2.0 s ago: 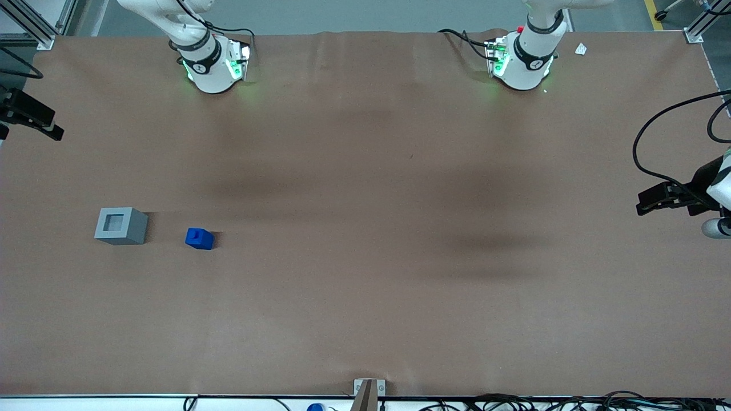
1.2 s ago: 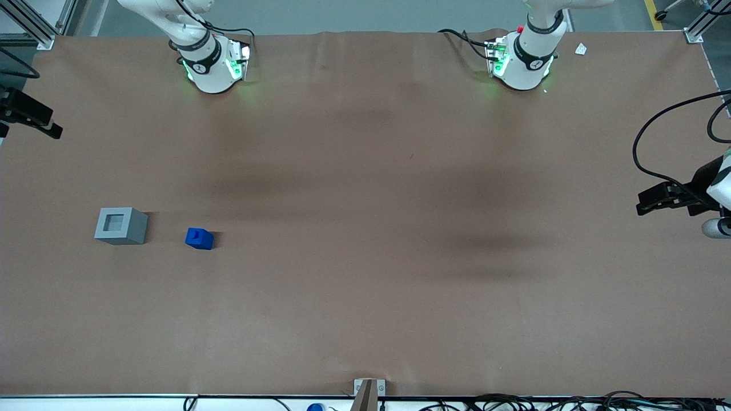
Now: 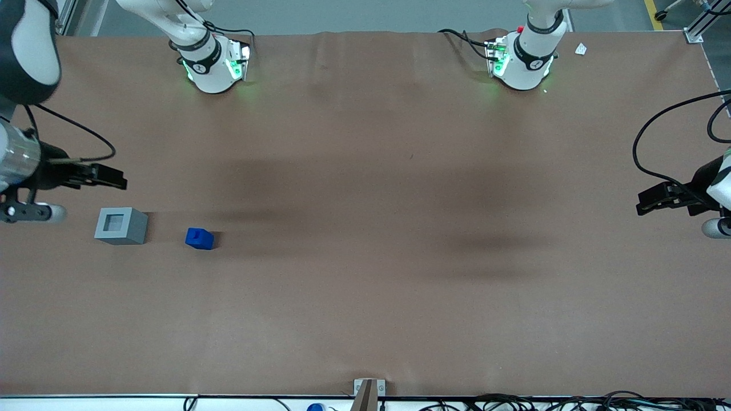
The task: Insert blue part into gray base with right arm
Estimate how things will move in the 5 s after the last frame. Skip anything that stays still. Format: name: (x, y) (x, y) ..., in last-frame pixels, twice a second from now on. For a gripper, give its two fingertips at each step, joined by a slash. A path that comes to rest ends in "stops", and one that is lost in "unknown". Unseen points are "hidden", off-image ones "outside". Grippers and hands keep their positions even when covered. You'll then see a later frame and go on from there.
blue part: (200, 239) (200, 239) (200, 239) (200, 239) (200, 239) (200, 239) (200, 239) (200, 239) (199, 239) (190, 234) (142, 221)
gripper: (83, 185)/(125, 185) (116, 206)/(154, 206) (131, 216)/(167, 217) (144, 220)/(179, 222) (162, 232)/(194, 234) (180, 236)/(210, 239) (175, 240)/(205, 242) (178, 240)/(205, 242) (186, 241)/(202, 242) (181, 236)/(197, 238) (127, 224)/(144, 225)

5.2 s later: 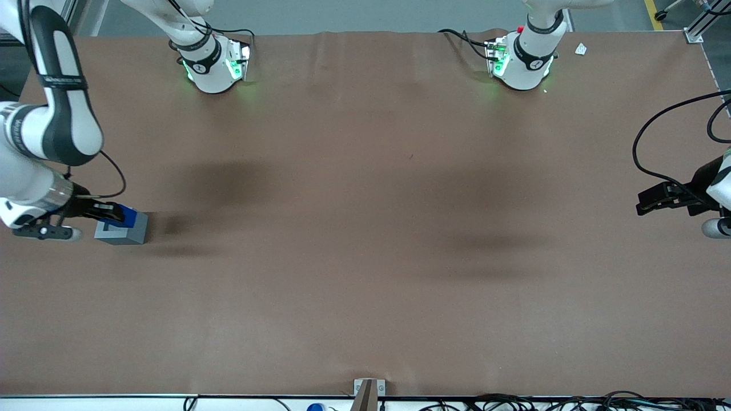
blue part: (122, 216) (99, 211) (93, 212) (95, 214) (99, 215) (104, 216) stops
gripper: (106, 218)/(124, 220) (81, 213)/(99, 213) (74, 215)/(92, 215) (76, 217)/(94, 217) (82, 217)/(99, 218) (88, 216)/(105, 216) stops

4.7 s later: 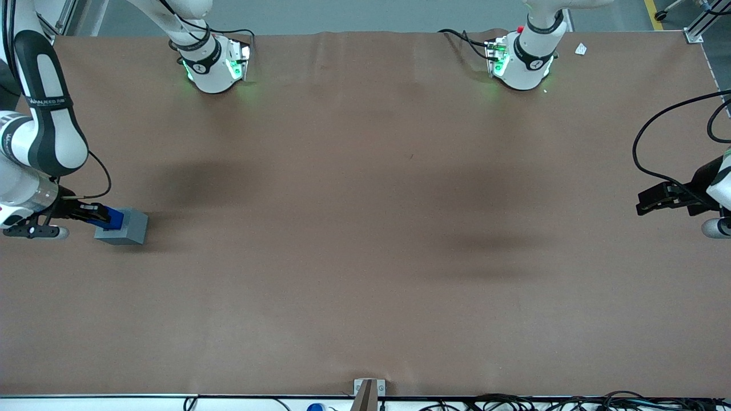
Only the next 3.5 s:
gripper: (92, 220)/(108, 220) (91, 221)/(108, 221) (95, 222)/(112, 223) (91, 223)/(114, 223) (63, 217)/(98, 215) (47, 190)/(90, 188) (49, 163)/(94, 161) (35, 136)/(81, 135)

